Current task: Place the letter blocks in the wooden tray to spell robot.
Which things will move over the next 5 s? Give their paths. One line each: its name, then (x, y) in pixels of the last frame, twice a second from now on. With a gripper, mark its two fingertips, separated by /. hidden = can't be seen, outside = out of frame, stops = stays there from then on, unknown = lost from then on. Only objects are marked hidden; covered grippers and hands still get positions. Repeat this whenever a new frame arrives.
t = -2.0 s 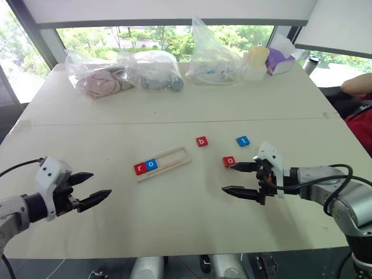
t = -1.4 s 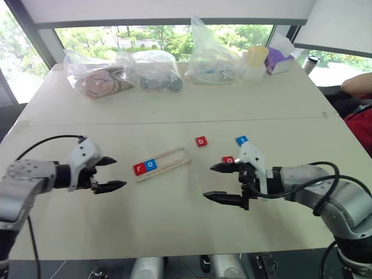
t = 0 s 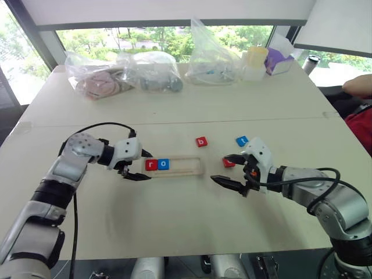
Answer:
red letter b block: (201, 142) (200, 142) (200, 142) (197, 142) (219, 143) (255, 152) (259, 166) (261, 172) (251, 167) (226, 158) (196, 154)
blue letter t block: (242, 141) (241, 141) (241, 141) (238, 140) (238, 140) (239, 140) (240, 141) (240, 140) (238, 140) (234, 139) hidden
left gripper: (153, 156)/(152, 178) (152, 158)/(150, 183) (132, 130)/(142, 151) (132, 124)/(148, 145) (151, 134)/(164, 157) (175, 143)/(184, 170) (180, 148)/(187, 175) (178, 159)/(181, 188) (164, 160)/(167, 189) (142, 157)/(146, 184) (127, 155)/(133, 180)
right gripper: (224, 157)/(210, 177) (229, 148)/(212, 165) (211, 133)/(192, 145) (202, 135)/(188, 144) (221, 140)/(213, 147) (262, 141)/(247, 146) (278, 134)/(253, 138) (266, 149)/(249, 164) (251, 157)/(244, 176) (230, 152)/(225, 165) (199, 148)/(195, 160)

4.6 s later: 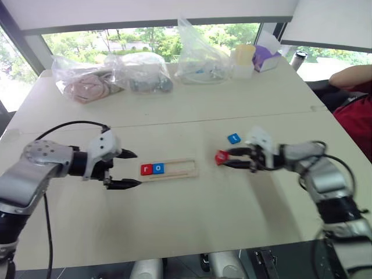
wooden tray: (169, 170) (171, 170) (173, 169) (175, 169) (175, 169) (176, 169) (174, 169) stops
red letter r block: (146, 169) (149, 169) (151, 168) (153, 168) (153, 168) (154, 168) (151, 168) stops
blue letter o block: (158, 169) (161, 168) (163, 168) (164, 167) (164, 167) (166, 167) (163, 167) stops
red letter b block: (221, 156) (194, 155) (185, 161) (176, 166) (176, 167) (177, 167) (174, 167) stops
red letter o block: (221, 160) (224, 161) (226, 161) (228, 162) (228, 162) (230, 162) (227, 161) (229, 160) (249, 164) stops
left gripper: (138, 156)/(142, 183) (127, 155)/(134, 180) (129, 154)/(137, 179) (131, 154)/(141, 178) (132, 153)/(142, 177) (157, 149)/(167, 175) (173, 147)/(181, 174) (176, 149)/(184, 175) (178, 151)/(186, 177) (178, 153)/(184, 181) (171, 159)/(177, 188)
right gripper: (226, 151)/(221, 163) (197, 149)/(193, 161) (188, 154)/(184, 166) (178, 159)/(175, 171) (176, 153)/(174, 177) (209, 133)/(195, 151) (229, 150)/(215, 163) (229, 154)/(222, 162) (252, 160)/(241, 166) (257, 154)/(245, 165) (255, 149)/(250, 171)

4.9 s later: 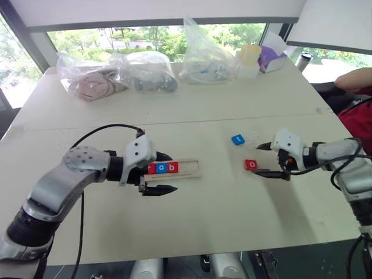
red letter o block: (251, 164) (252, 164) (202, 155) (194, 159) (185, 164) (184, 165) (184, 166) (184, 165) stops
left gripper: (173, 159)/(178, 188) (166, 160)/(173, 188) (144, 164)/(151, 191) (144, 162)/(152, 189) (143, 160)/(153, 186) (144, 159)/(154, 185) (145, 159)/(155, 184) (146, 160)/(156, 185) (151, 155)/(160, 181) (161, 145)/(171, 170) (171, 134)/(181, 159)
right gripper: (256, 147)/(251, 171) (249, 159)/(246, 172) (201, 149)/(198, 162) (192, 153)/(191, 166) (184, 157)/(183, 170) (181, 156)/(181, 174) (181, 153)/(182, 176) (185, 148)/(185, 172) (195, 141)/(192, 164) (219, 134)/(208, 151) (242, 128)/(223, 138)

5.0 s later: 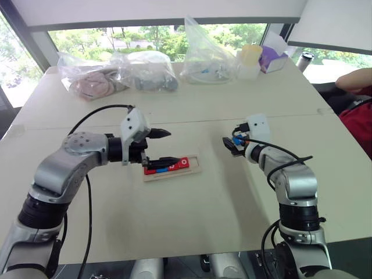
red letter o block: (183, 163) (183, 163) (184, 163) (184, 163) (184, 163) (184, 163) (183, 163) (188, 163) (191, 161) (184, 162) (185, 163)
blue letter t block: (238, 139) (238, 145) (239, 153) (239, 160) (239, 160) (239, 160) (234, 158) (199, 158) (198, 159) (195, 157) (186, 155)
left gripper: (171, 134)/(181, 159) (174, 142)/(182, 168) (176, 148)/(182, 175) (178, 155)/(183, 183) (165, 149)/(171, 176) (154, 146)/(161, 174) (150, 149)/(158, 175) (140, 159)/(148, 184) (142, 159)/(152, 184) (144, 158)/(153, 184) (146, 160)/(156, 185)
right gripper: (242, 128)/(223, 138) (242, 136)/(223, 144) (244, 143)/(222, 149) (246, 151)/(220, 155) (246, 155)/(232, 169) (243, 156)/(237, 174) (237, 154)/(232, 166) (200, 152)/(200, 164) (198, 153)/(199, 166) (195, 151)/(195, 163) (186, 149)/(187, 162)

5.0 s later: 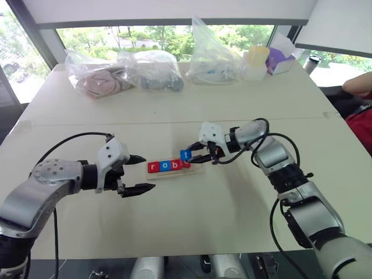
blue letter t block: (186, 155) (178, 155) (180, 157) (182, 154) (181, 148) (200, 155) (203, 158) (203, 158) (201, 156) (191, 154) (186, 162)
right gripper: (186, 149)/(187, 162) (178, 149)/(180, 162) (180, 151)/(182, 163) (183, 148)/(183, 161) (183, 142)/(181, 153) (201, 149)/(200, 161) (199, 151)/(199, 173) (201, 150)/(199, 169) (201, 151)/(198, 163) (190, 148)/(189, 161) (185, 156)/(185, 169)

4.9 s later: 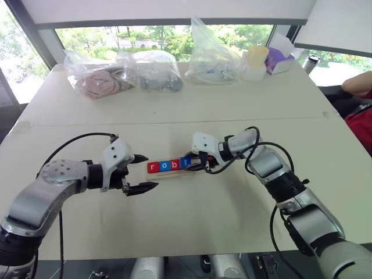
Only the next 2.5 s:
blue letter t block: (185, 162) (187, 161) (190, 158) (202, 159) (198, 160) (195, 162)
right gripper: (184, 156)/(184, 169) (186, 155)/(186, 167) (189, 152)/(189, 165) (201, 153)/(200, 166) (197, 154)/(197, 167) (194, 156)/(194, 169)

